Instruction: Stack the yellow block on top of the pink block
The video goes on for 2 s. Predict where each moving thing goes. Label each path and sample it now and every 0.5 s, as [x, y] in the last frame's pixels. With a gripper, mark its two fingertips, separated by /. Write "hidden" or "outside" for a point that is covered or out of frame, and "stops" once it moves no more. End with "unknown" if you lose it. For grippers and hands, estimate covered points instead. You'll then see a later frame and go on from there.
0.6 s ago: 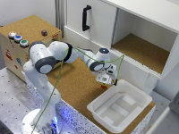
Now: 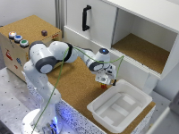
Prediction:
gripper: [106, 79]/[102, 78] [106, 80]/[102, 79] [111, 78]/[101, 76] [110, 71]/[100, 69] [110, 69]/[100, 68]

